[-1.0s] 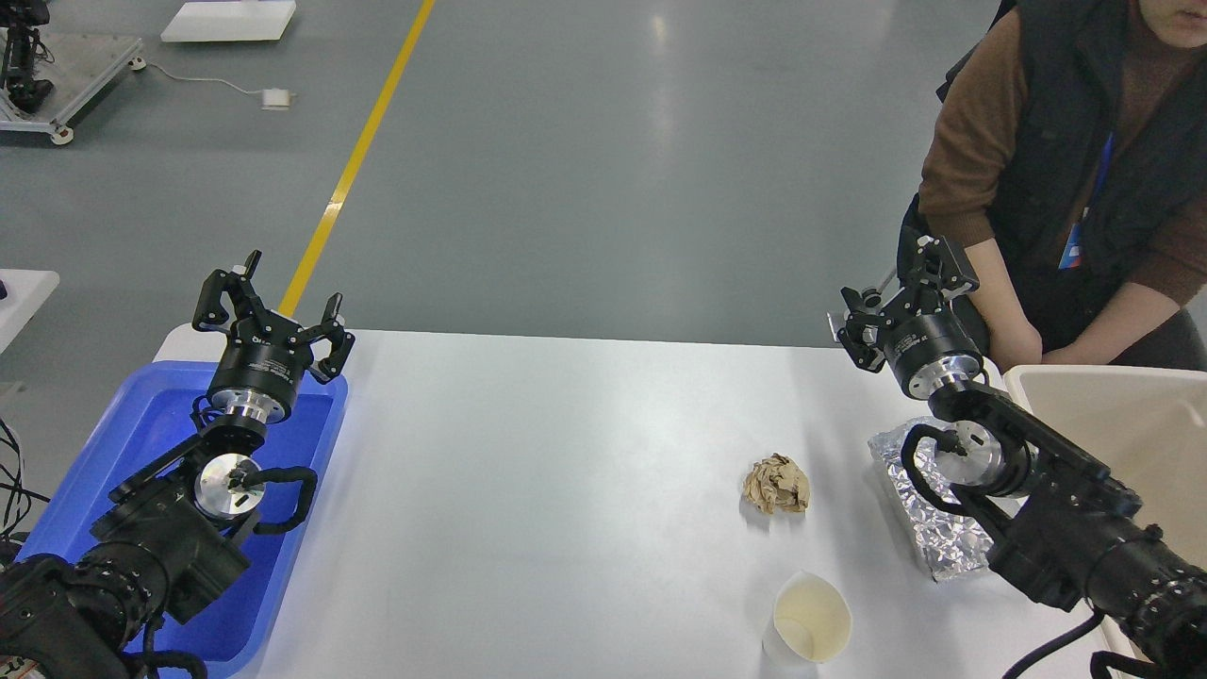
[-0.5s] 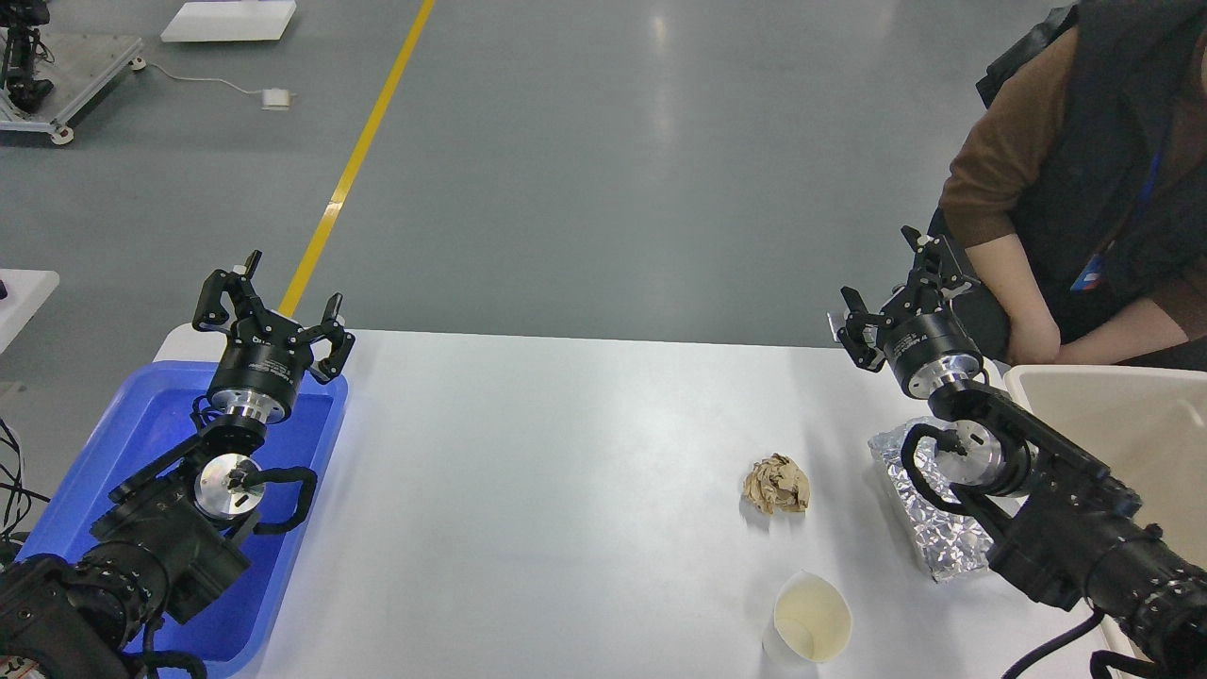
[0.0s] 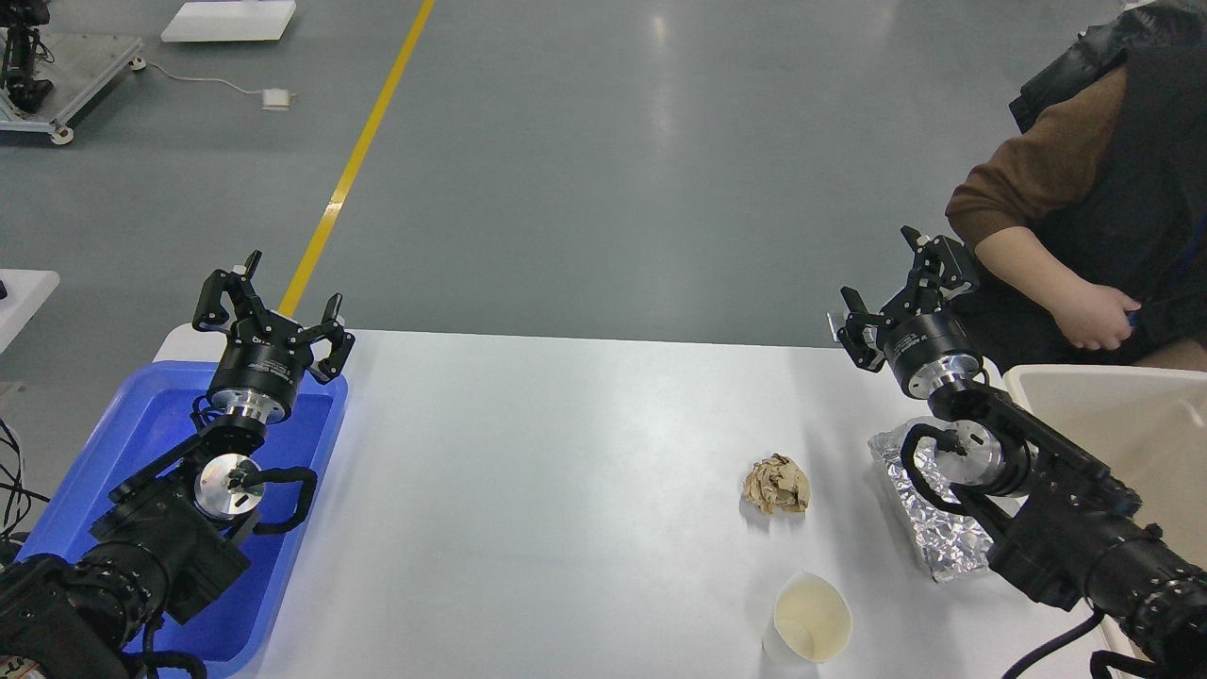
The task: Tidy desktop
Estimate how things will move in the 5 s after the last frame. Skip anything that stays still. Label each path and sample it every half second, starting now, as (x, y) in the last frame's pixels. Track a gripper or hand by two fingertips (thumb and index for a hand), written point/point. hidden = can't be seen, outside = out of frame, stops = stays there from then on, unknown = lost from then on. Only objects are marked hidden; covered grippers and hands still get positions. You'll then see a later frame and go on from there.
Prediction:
hand on the left: (1139, 306)/(1128, 334) outside outside outside outside outside (1205, 326)/(1201, 358) (1205, 295)/(1205, 324) (1205, 284)/(1205, 313) (1205, 266)/(1205, 298) (1204, 270)/(1204, 299)
hand on the right: (1128, 370)/(1126, 390) outside outside outside outside outside outside outside outside outside (1171, 266)/(1156, 287)
robot's right gripper: (919, 229)/(863, 283) (920, 230)/(863, 283) (920, 229)/(863, 283) (920, 220)/(862, 274) (888, 172)/(843, 237) (766, 279)/(794, 325) (848, 505)/(903, 498) (834, 571)/(890, 560) (807, 585)/(866, 579) (801, 599)/(804, 599) (804, 593)/(804, 593)

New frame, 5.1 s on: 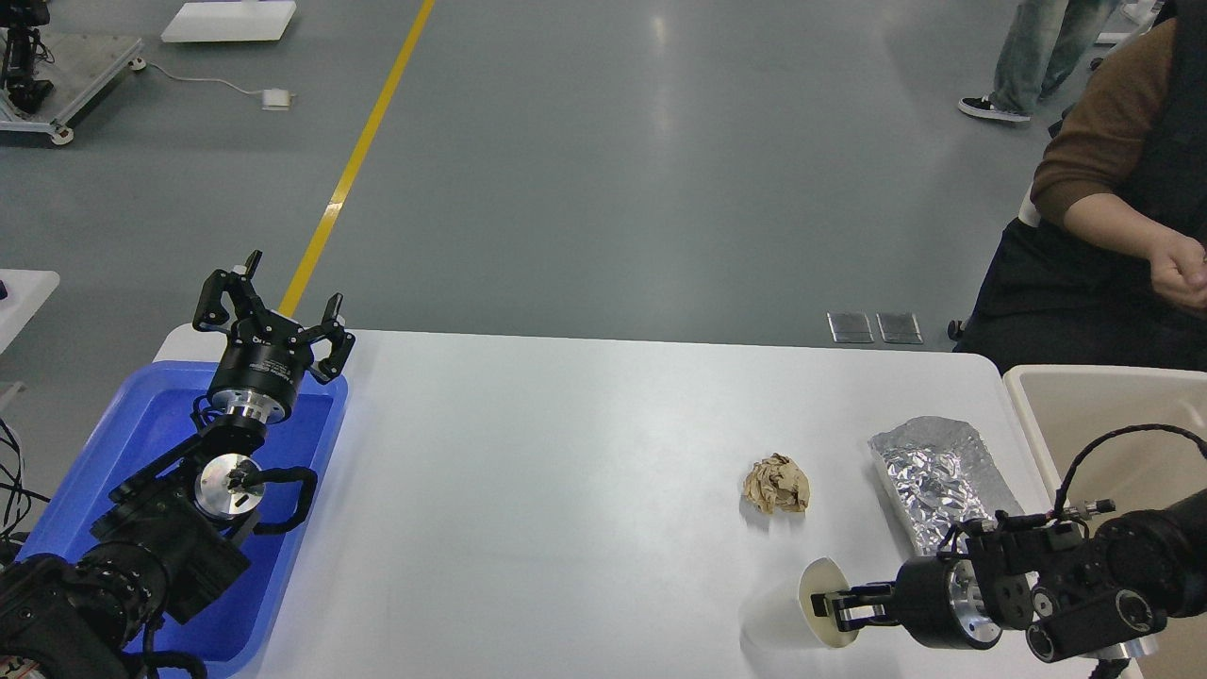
white paper cup: (800, 607) (753, 514) (703, 350) (903, 157) (1170, 225) hidden (1199, 526) (1164, 539) hidden hidden hidden
hand on the left: (1203, 272)/(1203, 300) (1205, 245)/(1205, 281) (1205, 253)/(1201, 285) outside (1205, 277)/(1205, 307) outside outside outside outside outside outside
hand on the right: (1171, 266)/(1156, 287) outside outside outside outside (1186, 339)/(1162, 362) outside outside outside outside outside
robot's right gripper: (803, 591)/(803, 591) (764, 515)/(764, 515) (711, 322)/(711, 322) (906, 145)/(906, 145) outside outside outside (1204, 510)/outside (1202, 459)/outside outside outside/(1141, 92)

